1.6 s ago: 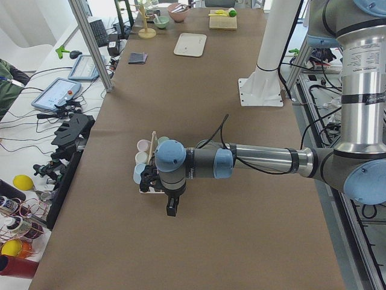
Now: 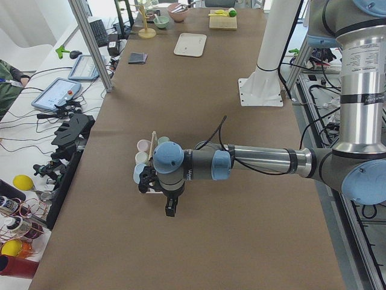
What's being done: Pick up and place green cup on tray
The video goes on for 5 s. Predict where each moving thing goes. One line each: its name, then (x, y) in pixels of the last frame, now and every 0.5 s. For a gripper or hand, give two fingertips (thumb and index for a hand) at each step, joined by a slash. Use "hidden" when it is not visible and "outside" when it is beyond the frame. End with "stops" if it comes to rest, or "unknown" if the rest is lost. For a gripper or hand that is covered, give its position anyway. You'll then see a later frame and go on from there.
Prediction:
person's hand: (22, 83)/(24, 86) outside outside outside outside (1, 88)/(3, 92) outside outside outside outside outside
robot's left gripper: (173, 211)/(178, 188) (173, 210)/(177, 188) (173, 210)/(178, 188) (173, 209)/(178, 187) (171, 207)/(178, 186) (165, 196)/(176, 177) (167, 168)/(180, 154) (162, 142)/(178, 134) (162, 133)/(179, 131) (161, 131)/(179, 134) (157, 128)/(174, 136)
robot's right gripper: (190, 8)/(191, 2) (190, 8)/(191, 3) (190, 10)/(190, 4) (187, 15)/(187, 9) (187, 23)/(188, 18) (188, 32)/(188, 27) (190, 34)/(191, 29) (192, 34)/(193, 29) (192, 36)/(193, 32) (193, 36)/(193, 35) (193, 36)/(193, 36)

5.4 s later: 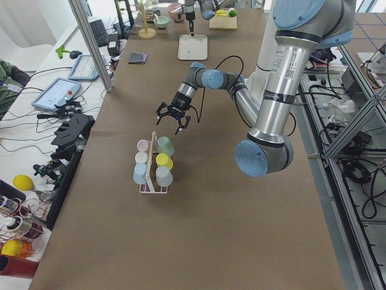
cream tray: (193, 47) (194, 67) (195, 86) (194, 92) stops
robot's left gripper: (159, 126)/(175, 135) (162, 127)/(176, 137) (163, 130)/(176, 139) (162, 136)/(174, 144) (160, 139)/(172, 148) (157, 143)/(170, 152) (156, 146)/(168, 155) (156, 145)/(168, 154) (154, 146)/(167, 155) (153, 149)/(166, 158) (153, 150)/(164, 158)
robot's right gripper: (192, 37)/(192, 37) (190, 52)/(190, 52) (193, 73)/(193, 72) (194, 78)/(194, 78) (194, 77)/(194, 77) (189, 65)/(190, 62) (189, 42)/(190, 38) (197, 19)/(196, 14) (199, 7)/(199, 1) stops

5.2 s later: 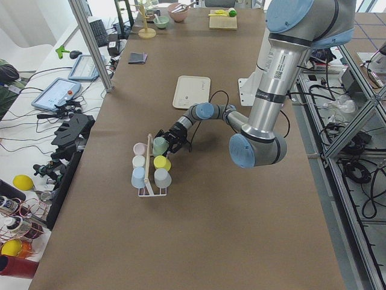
green cup: (160, 146) (160, 138) (159, 130) (159, 120) (158, 98) (160, 79) (167, 73) (175, 67) (182, 63) (185, 72) (188, 82)
robot's left gripper: (153, 149)/(163, 156) (152, 145)/(161, 152) (153, 140)/(162, 147) (151, 124)/(161, 131) (151, 95)/(160, 103) (151, 79)/(160, 88) (155, 68)/(163, 76) (166, 64)/(175, 69) (178, 58)/(188, 59) (180, 66)/(189, 66) (183, 78)/(191, 76)

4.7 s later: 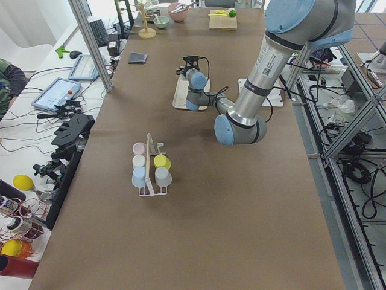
green cup: (186, 76) (189, 85) stops
robot's left gripper: (180, 71)/(189, 70) (184, 78)/(193, 76) (186, 78)/(194, 75) (185, 79)/(194, 76) (183, 79)/(192, 77) (182, 81)/(191, 78) (181, 84)/(193, 80) (181, 82)/(193, 78) (182, 75)/(194, 71) (179, 74)/(190, 71) (167, 73)/(179, 74)

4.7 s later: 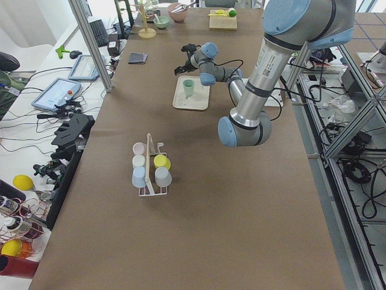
robot's left gripper: (176, 74)/(188, 72) (162, 74)/(174, 76) (148, 80)/(160, 84) (138, 93)/(152, 92) (126, 120)/(142, 111) (135, 164)/(148, 149) (148, 201)/(159, 182) (170, 219)/(177, 198) (177, 214)/(182, 192) (176, 212)/(181, 191) (174, 212)/(180, 191)

